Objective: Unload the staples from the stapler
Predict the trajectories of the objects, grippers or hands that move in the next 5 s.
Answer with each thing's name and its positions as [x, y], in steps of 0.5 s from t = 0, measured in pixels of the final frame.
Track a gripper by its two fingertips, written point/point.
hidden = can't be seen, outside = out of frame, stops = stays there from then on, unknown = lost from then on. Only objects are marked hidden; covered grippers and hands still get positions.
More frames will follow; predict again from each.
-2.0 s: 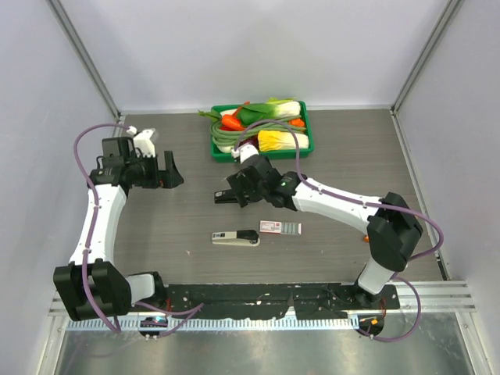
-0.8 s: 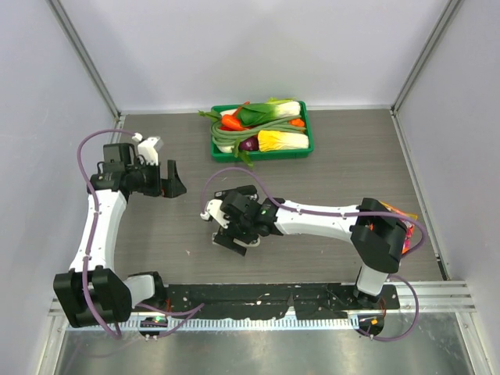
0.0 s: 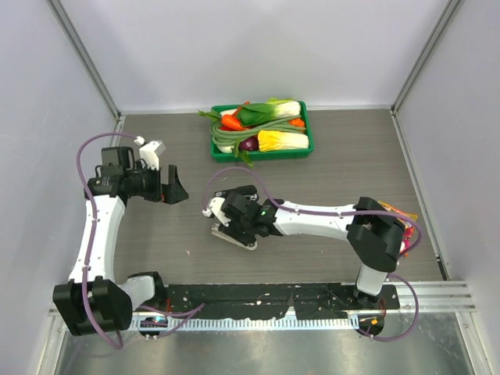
beige and black stapler: [235, 235] [229, 207] [221, 196] [216, 197] [217, 200] [220, 213] [223, 212] [224, 209] [209, 200] [194, 194] [187, 200]
robot's left gripper: [166, 191]/[188, 195] [188, 196]/[204, 205] [203, 207]/[219, 220] [208, 207]/[217, 214] [206, 210]/[211, 214] [194, 214]/[196, 216] [193, 215]/[195, 217] [197, 210]/[199, 213] [179, 190]/[201, 207] [152, 179]/[181, 188] [153, 177]/[182, 183]
robot's right gripper: [238, 238]/[242, 230] [233, 210]/[239, 206] [224, 198]/[231, 196] [217, 202]/[223, 201] [219, 204]/[225, 203] [229, 226]/[235, 224] [238, 232]/[244, 228] [238, 225]/[243, 221] [212, 196]/[218, 192] [190, 198]/[196, 193] [183, 204]/[191, 196]

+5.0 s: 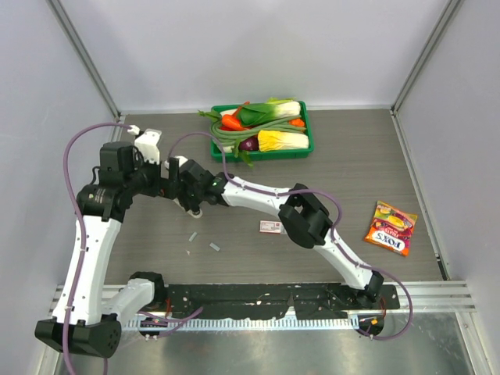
black stapler: hidden [236, 196] [236, 196] [236, 196] [235, 199] [234, 203] [229, 201] [222, 199] [221, 197] [222, 195] [227, 195]
robot's left gripper: [153, 177]/[182, 183] [155, 177]/[183, 183] [159, 179]/[187, 186] [163, 181]/[189, 188] [165, 183]/[191, 191] [166, 185]/[192, 193] [184, 195]/[208, 207] [199, 198]/[220, 210] [207, 207]/[225, 221] [214, 211]/[220, 218] [211, 213]/[211, 214]
robot's right gripper: [182, 204]/[192, 196] [212, 188]/[224, 175] [239, 194]/[249, 179] [239, 198]/[247, 185] [239, 201]/[245, 191] [240, 209]/[244, 203] [237, 201]/[243, 196] [226, 209]/[233, 206] [224, 203]/[231, 200] [219, 203]/[226, 201] [230, 216]/[236, 214]

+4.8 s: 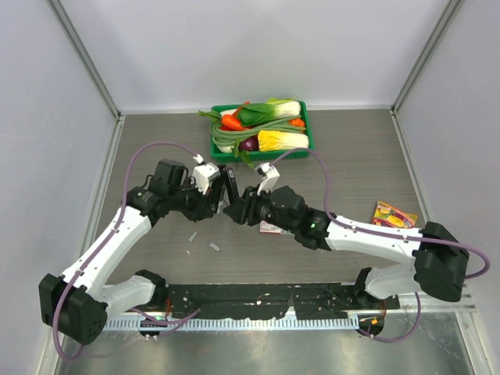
black stapler: [225, 192] [229, 202] [230, 209] [234, 214] [238, 219] [233, 199] [219, 189] stops
robot's left gripper: [212, 212]/[213, 213] [204, 215]/[205, 217] [200, 209]/[201, 211] [200, 204]/[201, 206] [200, 193]/[213, 209] [174, 184]/[192, 192] [172, 182]/[190, 188] [167, 184]/[185, 189] stops
robot's right gripper: [224, 210]/[231, 208] [234, 227]/[240, 224] [241, 235]/[247, 231] [247, 234]/[253, 230] [236, 210]/[243, 206] [227, 196]/[234, 191] [212, 183]/[218, 178] [208, 183]/[216, 177] [212, 189]/[225, 179] [217, 237]/[227, 223] [223, 254]/[233, 239]

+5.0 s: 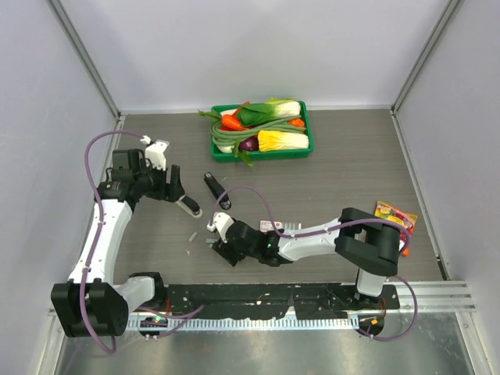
robot's left gripper: [164, 186]/[184, 191] [163, 188]/[183, 193] [161, 189]/[181, 195] [161, 189]/[181, 195] [160, 189]/[180, 195] [161, 189]/[181, 195] [160, 191]/[180, 197] [161, 193]/[181, 199] [161, 193]/[181, 199] [162, 193]/[182, 199] [194, 191]/[212, 204]
robot's right gripper: [223, 254]/[233, 239] [215, 253]/[223, 241] [214, 250]/[219, 243] [216, 250]/[219, 245] [226, 249]/[228, 246] [243, 249]/[248, 244] [242, 249]/[247, 243] [239, 248]/[244, 243] [240, 247]/[244, 243] [243, 245]/[244, 244] [265, 211]/[267, 210]

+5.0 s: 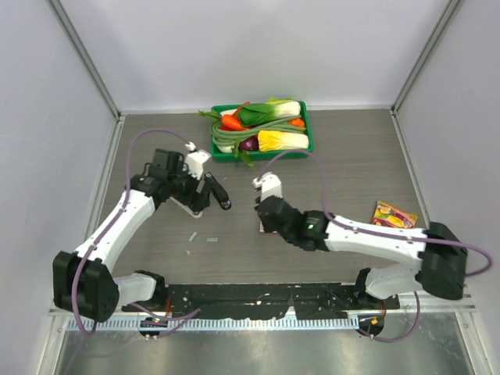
red and white staple box: [280, 228] [280, 228] [280, 228] [280, 228] [280, 228] [280, 229] [280, 229] [280, 229] [279, 231] [278, 232] [268, 235]
robot's left gripper: [191, 191]/[209, 203] [249, 196]/[260, 216] [272, 208]/[278, 233] [279, 212]/[282, 238] [281, 219]/[282, 242] [281, 222]/[281, 238] [271, 226]/[272, 241] [271, 219]/[276, 242] [277, 222]/[280, 238] [278, 227]/[280, 237] [264, 232]/[267, 242]
robot's right gripper: [261, 214]/[263, 213] [310, 200]/[312, 200] [329, 195]/[331, 195] stops

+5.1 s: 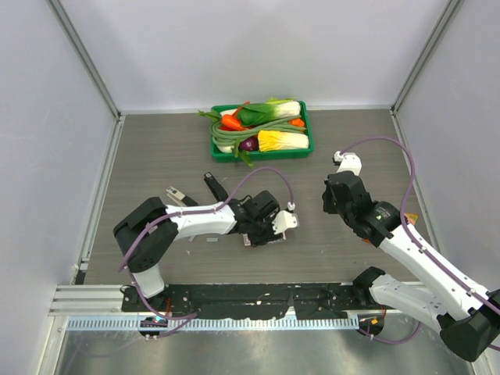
robot's left gripper: [262, 233]/[264, 243] [254, 225]/[262, 250] [230, 182]/[246, 200] [200, 196]/[220, 211] stops
robot's right gripper: [326, 196]/[328, 196] [319, 202]/[321, 202] [300, 210]/[302, 210] [270, 229]/[272, 228] [265, 235]/[267, 234] stops

